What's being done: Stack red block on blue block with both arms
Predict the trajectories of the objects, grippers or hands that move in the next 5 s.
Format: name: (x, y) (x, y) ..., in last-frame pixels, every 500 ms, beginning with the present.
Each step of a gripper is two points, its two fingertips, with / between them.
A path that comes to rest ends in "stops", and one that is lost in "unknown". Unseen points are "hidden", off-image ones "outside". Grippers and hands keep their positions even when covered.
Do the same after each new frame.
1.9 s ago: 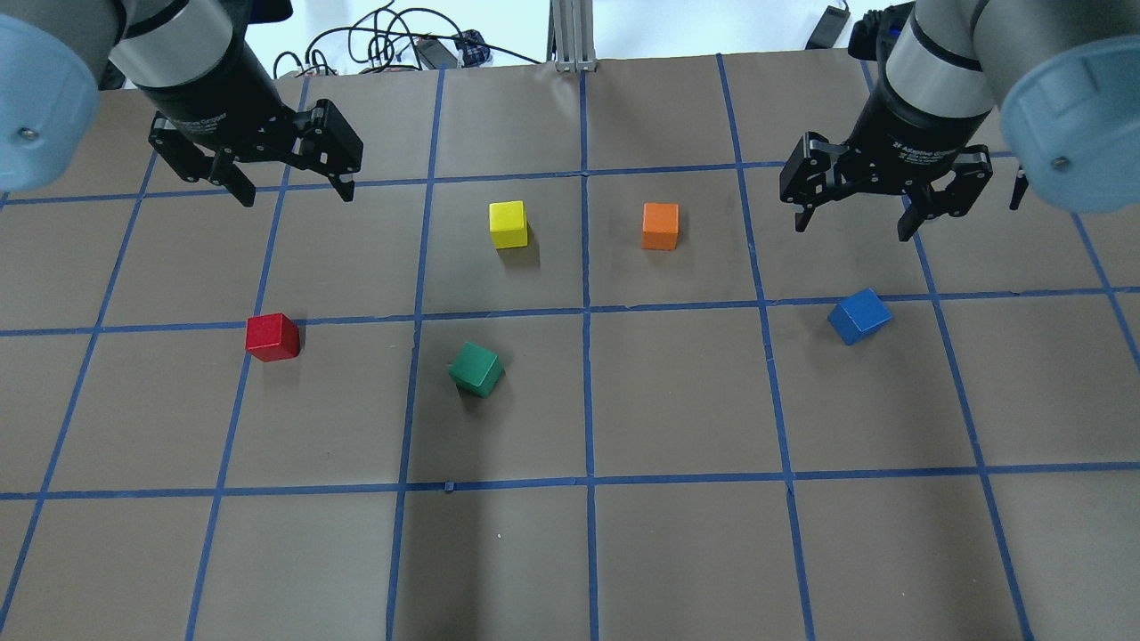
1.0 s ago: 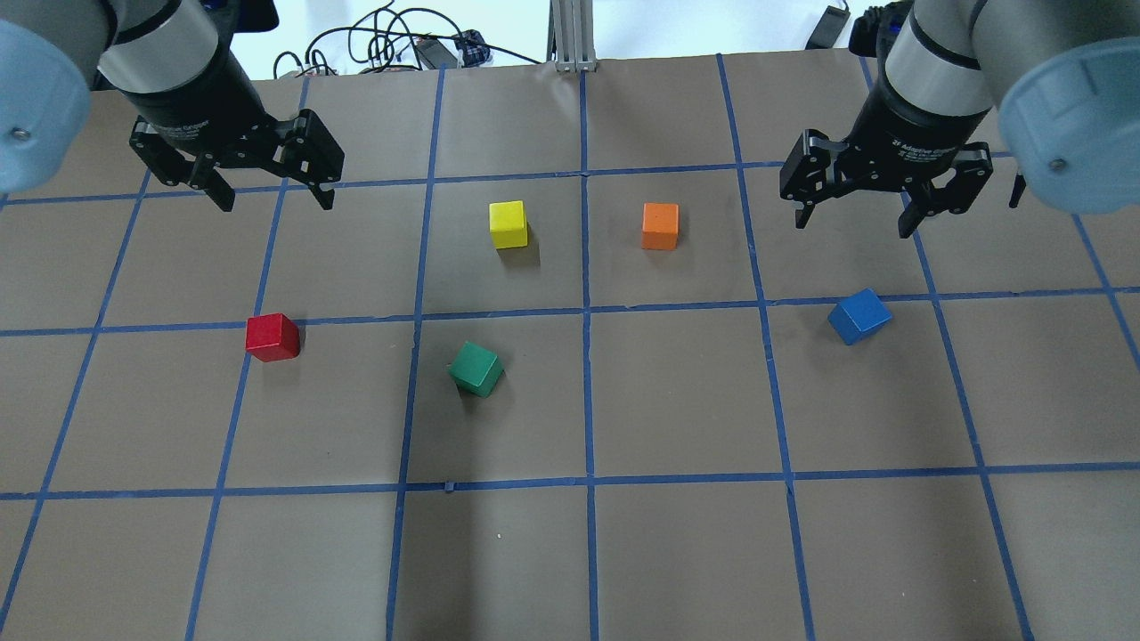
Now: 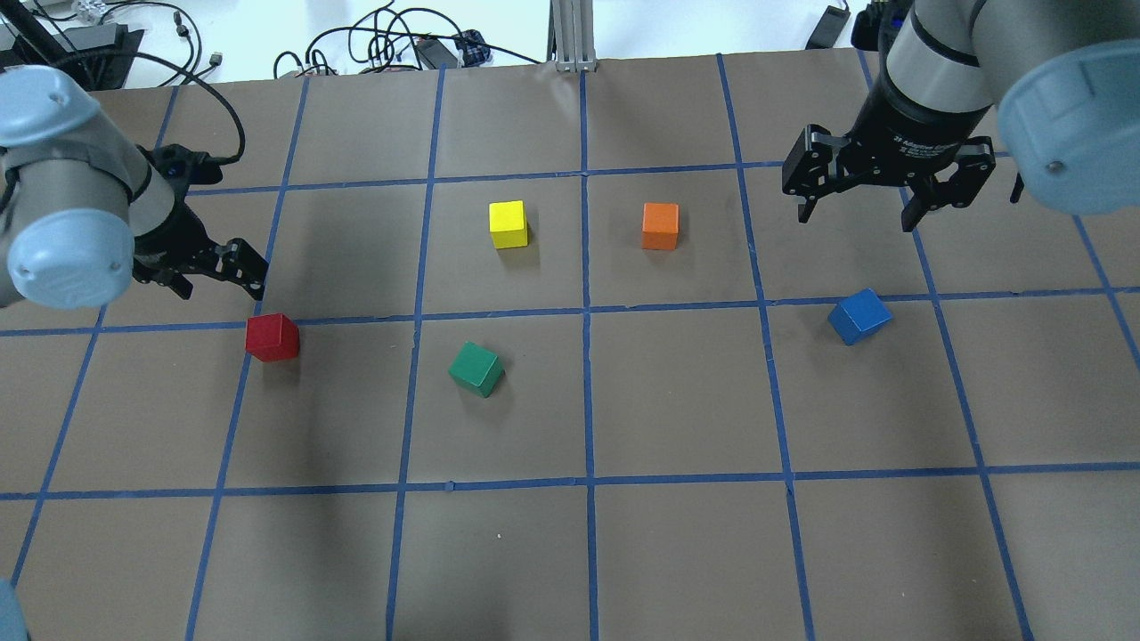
red block: (273, 337) (273, 337) (269, 337) (354, 300) (440, 263) (543, 281) (596, 300) stops
robot's left gripper: (194, 294)/(260, 294) (241, 332)/(299, 331) (252, 336)/(292, 336) (281, 301)/(316, 305) (415, 261)/(454, 261) (533, 283)/(571, 280) (579, 300)/(615, 297) (576, 291)/(620, 289) (529, 256)/(593, 251) (382, 220)/(453, 217) (286, 194)/(370, 189)
robot's right gripper: (802, 216)/(896, 224) (802, 217)/(896, 225) (803, 216)/(896, 224) (804, 217)/(895, 225) (807, 219)/(889, 226) (803, 217)/(896, 225) (803, 217)/(895, 225) (804, 203)/(897, 211) (804, 198)/(896, 207) (791, 219)/(880, 227) (731, 208)/(810, 212)

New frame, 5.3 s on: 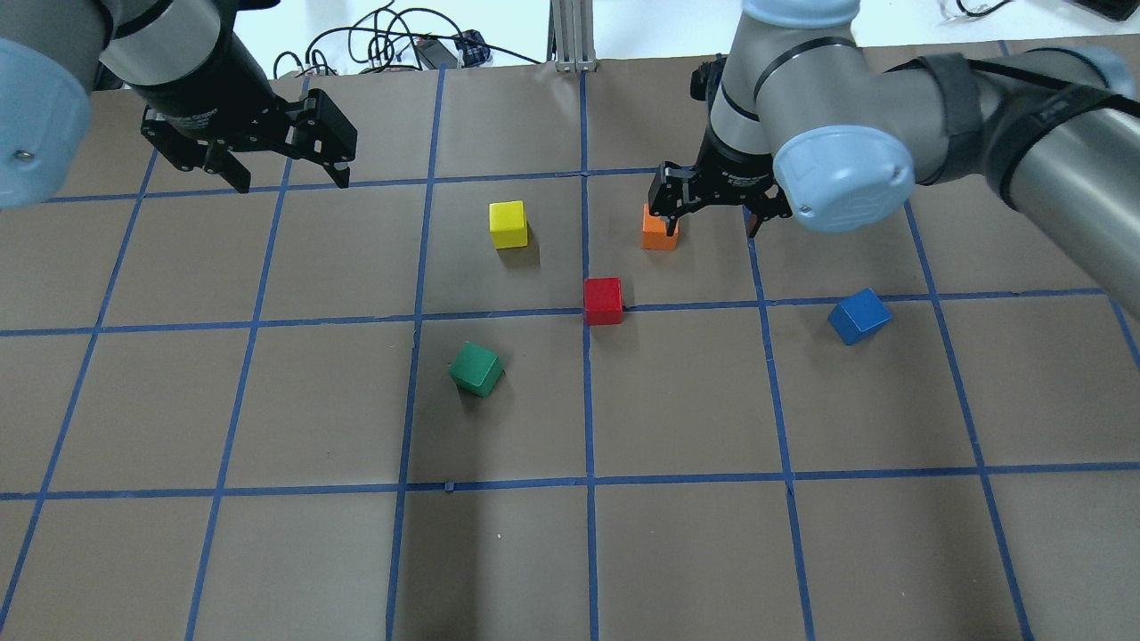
red block: (602, 301) (602, 301) (602, 301) (602, 301) (604, 300) (605, 299) (659, 281) (725, 258) (791, 235) (824, 248) (853, 263)
robot's right gripper: (673, 229)/(746, 231) (618, 251)/(687, 249) (582, 260)/(647, 258) (571, 277)/(634, 275) (574, 289)/(635, 287) (582, 296)/(629, 295) (599, 274)/(636, 274) (675, 224)/(716, 228) (763, 223)/(805, 228) (837, 258)/(877, 257) (861, 273)/(898, 266)

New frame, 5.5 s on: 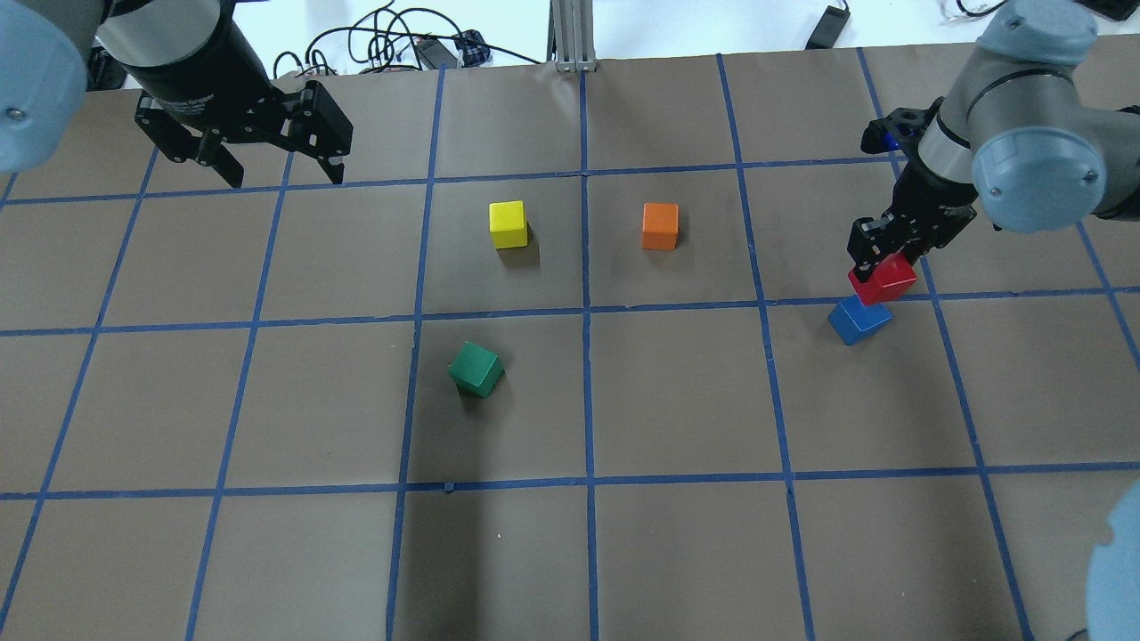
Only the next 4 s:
robot's right gripper: (859, 276)/(896, 268) (854, 286)/(889, 278) (852, 287)/(888, 279) (847, 287)/(896, 276) (848, 274)/(912, 264) (874, 235)/(952, 236) (881, 198)/(973, 207) (840, 213)/(937, 216) (823, 220)/(918, 226)

